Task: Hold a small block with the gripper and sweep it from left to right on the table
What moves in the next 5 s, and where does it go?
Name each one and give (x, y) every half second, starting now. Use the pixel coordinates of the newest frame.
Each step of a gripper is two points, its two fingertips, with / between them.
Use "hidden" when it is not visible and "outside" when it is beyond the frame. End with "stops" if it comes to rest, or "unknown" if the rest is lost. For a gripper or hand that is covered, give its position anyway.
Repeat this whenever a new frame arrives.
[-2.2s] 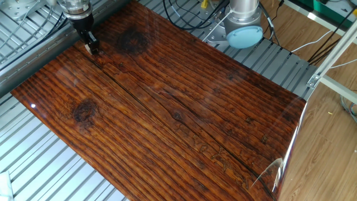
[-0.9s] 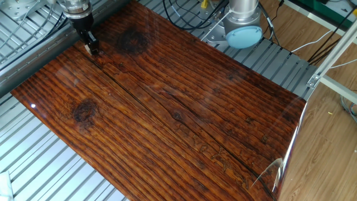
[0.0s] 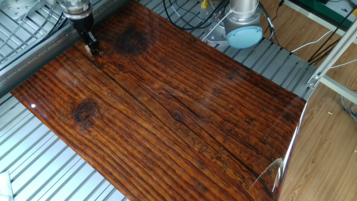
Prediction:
small wooden block: (90, 50) (90, 50) (90, 50) (90, 50) (91, 51) (91, 51) (91, 52) (91, 52) (92, 53) (93, 55) (94, 56)
black robot gripper: (95, 54)/(89, 48) (95, 54)/(89, 48) (95, 54)/(89, 49) (95, 54)/(89, 49) (95, 55)/(89, 49) (95, 55)/(89, 49) (95, 55)/(89, 50) (95, 56)/(89, 50) (96, 57)/(90, 51) (97, 59)/(91, 53) (98, 60)/(92, 54)

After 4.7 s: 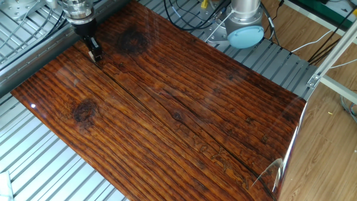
small wooden block: (94, 56) (94, 56) (95, 57) (98, 58) (98, 58) (102, 57) (103, 55) (102, 56) stops
black robot gripper: (98, 60)/(92, 54) (98, 60)/(93, 54) (99, 61)/(94, 55) (102, 61)/(96, 55) (102, 62)/(97, 56) (105, 61)/(100, 55) (107, 59)/(101, 53) (106, 60)/(100, 54) stops

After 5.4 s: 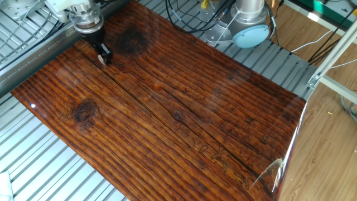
small wooden block: (103, 59) (103, 59) (103, 60) (104, 60) (104, 60) (104, 60) (104, 60) (104, 60) (105, 61) (107, 62) (109, 64)
black robot gripper: (108, 63)/(102, 57) (108, 63)/(102, 57) (108, 63)/(102, 57) (109, 63)/(102, 58) (109, 63)/(102, 58) (109, 63)/(102, 58) (109, 64)/(103, 58) (109, 64)/(103, 58) (110, 64)/(103, 59) (112, 66)/(105, 60) (114, 68)/(107, 62)

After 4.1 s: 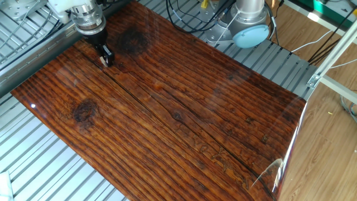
small wooden block: (105, 61) (107, 63) (110, 65) (111, 66) stops
black robot gripper: (110, 64)/(103, 59) (112, 66)/(106, 60) (115, 68)/(108, 62) (116, 69)/(109, 63) stops

